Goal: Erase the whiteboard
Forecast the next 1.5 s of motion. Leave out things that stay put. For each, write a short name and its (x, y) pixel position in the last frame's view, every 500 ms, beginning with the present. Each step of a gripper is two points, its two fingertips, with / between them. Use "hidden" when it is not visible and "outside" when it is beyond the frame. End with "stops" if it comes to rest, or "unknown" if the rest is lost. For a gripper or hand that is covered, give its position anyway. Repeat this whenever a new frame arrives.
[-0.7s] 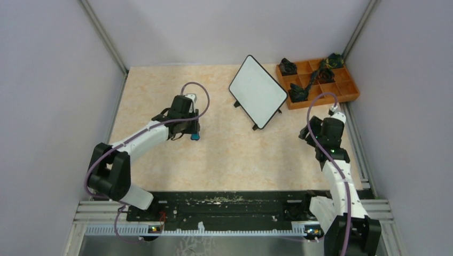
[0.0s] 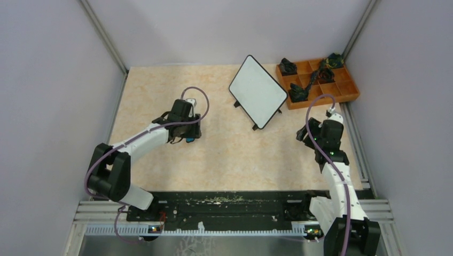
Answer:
robot's left gripper: (190, 134)/(200, 134) (179, 122)/(193, 122) (171, 118)/(188, 118) (170, 117)/(187, 116)

